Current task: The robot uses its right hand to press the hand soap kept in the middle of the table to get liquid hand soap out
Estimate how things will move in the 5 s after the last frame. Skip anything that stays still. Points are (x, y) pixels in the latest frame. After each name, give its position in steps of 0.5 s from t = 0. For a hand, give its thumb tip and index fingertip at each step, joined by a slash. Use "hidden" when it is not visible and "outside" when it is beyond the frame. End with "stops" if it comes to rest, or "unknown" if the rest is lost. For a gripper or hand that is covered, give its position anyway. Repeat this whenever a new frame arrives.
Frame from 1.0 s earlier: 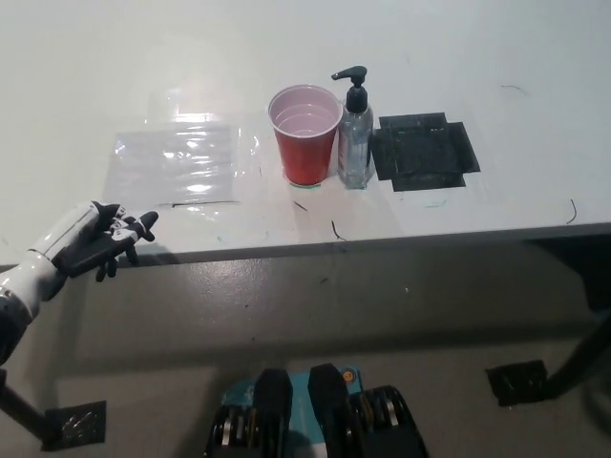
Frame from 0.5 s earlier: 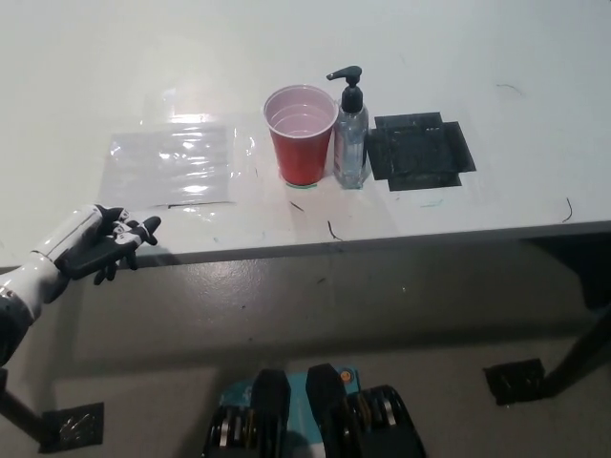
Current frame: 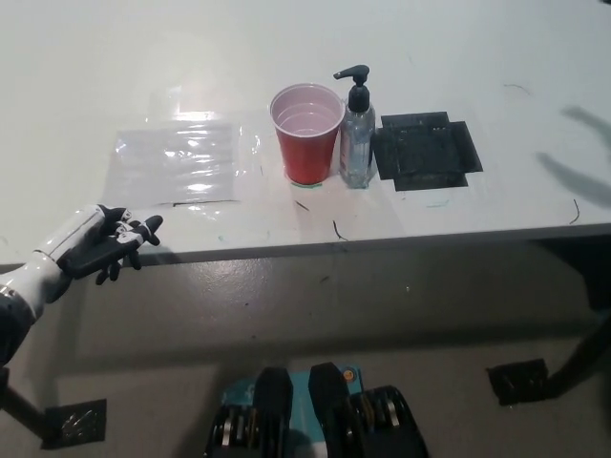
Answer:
left robot hand: (159, 219)/(158, 243) (169, 217)/(165, 246) (174, 210)/(171, 247) (174, 200)/(175, 246) (171, 180)/(180, 236) (177, 168)/(184, 225) (181, 153)/(185, 210) (186, 138)/(188, 196) (189, 128)/(190, 185) stops
right robot hand: outside (398, 20)/(434, 0) (348, 88)/(344, 3) (335, 127)/(320, 20) (332, 137)/(300, 35) (338, 144)/(294, 45) (342, 155)/(297, 61) (333, 156)/(290, 62) (335, 160)/(284, 72) (337, 160)/(283, 77) (341, 156)/(300, 64)

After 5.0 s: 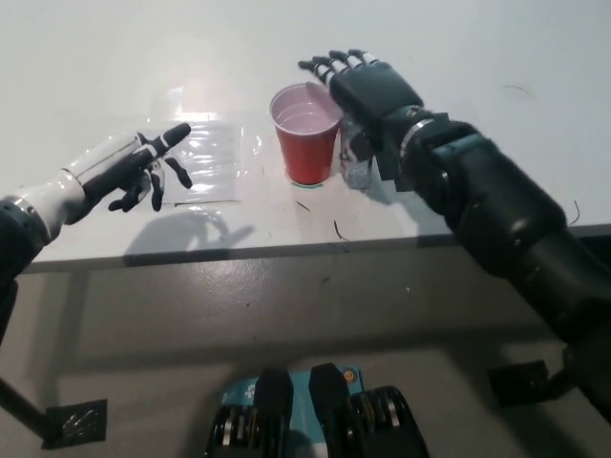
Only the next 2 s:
left robot hand: (188, 127)/(189, 186) (179, 157)/(182, 215) (171, 185)/(175, 241) (161, 197)/(167, 253) (155, 202)/(161, 258)
right robot hand: (341, 156)/(300, 64) (330, 93)/(303, 18) (371, 45)/(369, 0) (474, 96)/(502, 0) (512, 192)/(544, 64)

